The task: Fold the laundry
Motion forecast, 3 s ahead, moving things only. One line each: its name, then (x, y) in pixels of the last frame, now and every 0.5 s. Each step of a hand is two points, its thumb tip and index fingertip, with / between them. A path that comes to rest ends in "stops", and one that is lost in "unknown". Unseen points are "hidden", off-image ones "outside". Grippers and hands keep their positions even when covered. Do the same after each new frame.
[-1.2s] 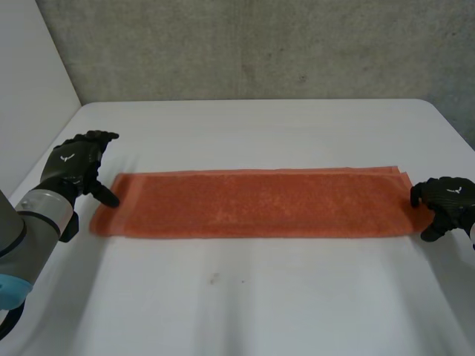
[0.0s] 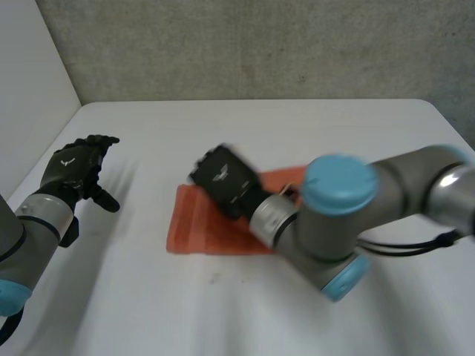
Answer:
orange towel: (256, 211) (255, 211) (253, 211) (244, 210) (220, 209) stops
left hand: (117, 208)/(119, 140) (141, 213)/(149, 145) (166, 218)/(180, 149) (175, 224)/(192, 154) (163, 224)/(176, 154) (196, 223)/(210, 154) (197, 233)/(212, 165)
right hand: (204, 195)/(191, 177) (251, 200)/(242, 182) (298, 204)/(292, 187) (299, 211)/(292, 194) (210, 220)/(198, 185) (250, 220)/(236, 161) (257, 220)/(241, 165)

